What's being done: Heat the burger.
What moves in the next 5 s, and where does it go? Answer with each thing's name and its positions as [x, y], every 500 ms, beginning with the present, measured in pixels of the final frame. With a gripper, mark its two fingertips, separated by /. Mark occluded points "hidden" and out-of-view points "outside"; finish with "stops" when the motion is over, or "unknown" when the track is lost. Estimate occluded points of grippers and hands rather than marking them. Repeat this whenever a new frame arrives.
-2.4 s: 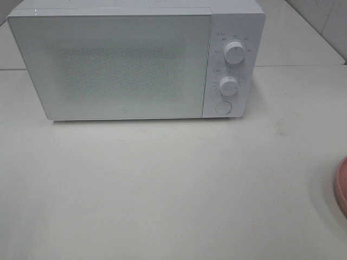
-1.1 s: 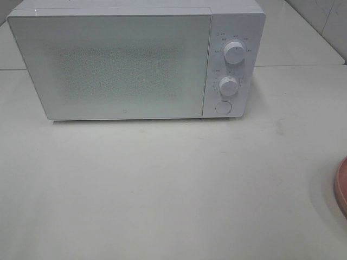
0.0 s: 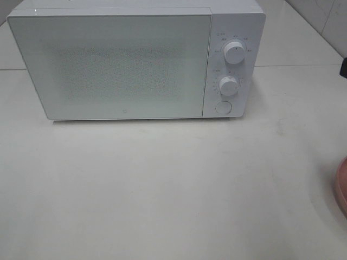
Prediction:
black robot gripper: outside [321, 59]/[318, 67] [300, 78]/[297, 85] [267, 98]/[265, 104] [247, 109]/[245, 115] [246, 105]/[243, 111] [252, 107]/[250, 112] [254, 119]/[252, 125] [243, 122]/[241, 127] [232, 116]/[231, 120] [228, 111]/[227, 116]

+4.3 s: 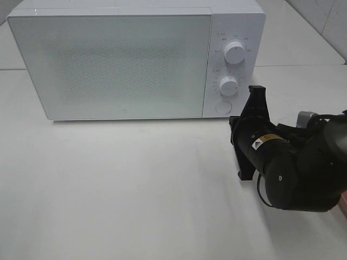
white microwave door: [117, 67] [117, 67] [117, 67] [117, 67] [112, 73] [92, 104] [79, 116] stops
black robot gripper: [234, 118]/[233, 122] [230, 113]/[229, 118] [225, 108]/[225, 113] [222, 105]/[222, 110] [223, 105]/[223, 109] [221, 105]/[221, 109] [222, 105]/[222, 109] [223, 107]/[223, 112] [225, 110]/[225, 115] [239, 125]/[240, 128] [256, 142]/[258, 143]

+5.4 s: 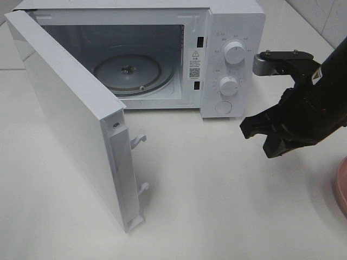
black robot gripper: [269, 156]/[273, 155] [310, 159]/[314, 158] [337, 163]/[341, 161] [337, 167]/[346, 163] [326, 171]/[346, 162] [319, 178]/[346, 166] [317, 190]/[346, 177] [315, 203]/[346, 187] [314, 210]/[346, 194] [317, 211]/[346, 194] [324, 210]/[346, 197]

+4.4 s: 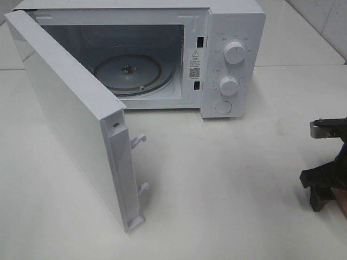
pink plate: [344, 186] [344, 186] [344, 186] [344, 186] [344, 186] [344, 171] hidden [344, 162] [345, 164] [345, 165] [344, 154]
black robot gripper: [316, 211]/[346, 194] [323, 210]/[346, 197] [330, 209]/[345, 200] [338, 208]/[344, 203] [334, 201]/[341, 197] [341, 196]/[346, 190] [346, 193]/[346, 187] [342, 189]/[345, 182] [343, 190]/[345, 183] [346, 195]/[346, 187] [346, 182]/[346, 174]

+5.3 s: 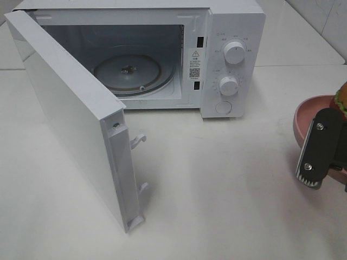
pink plate: [340, 138] [306, 126] [283, 123] [252, 119] [231, 125] [213, 134] [190, 124] [163, 112] [147, 105] [139, 96] [132, 88]
burger: [346, 107] [315, 98] [291, 94] [252, 87] [227, 94] [207, 105] [183, 96] [155, 84] [140, 78] [134, 72] [129, 65]
black robot gripper: [346, 164]/[346, 156] [333, 146]/[334, 138] [318, 142]/[320, 134] [293, 140]/[295, 132] [275, 147]/[278, 139] [260, 156]/[263, 148] [234, 141]/[238, 134] [203, 122]/[206, 115] [185, 111]/[188, 105] [174, 102]/[177, 96] [164, 92]/[166, 86]

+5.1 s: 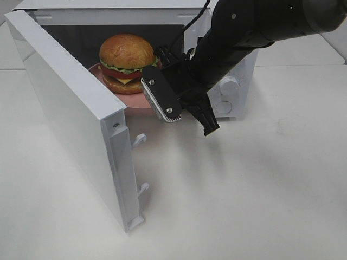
pink plate: [130, 87] [127, 77] [123, 68] [122, 62] [125, 67] [128, 70] stops
burger: [127, 64] [125, 55] [123, 48] [123, 44] [125, 47] [127, 51] stops
black robot gripper: [162, 90]/[164, 84] [154, 82]/[156, 76] [146, 73]/[148, 67] [141, 69]/[143, 63] [141, 74]/[143, 67] [144, 83]/[145, 69] [147, 91]/[148, 66] [151, 96]/[152, 59] [160, 103]/[161, 56] [172, 111]/[173, 58] [188, 120]/[189, 63]

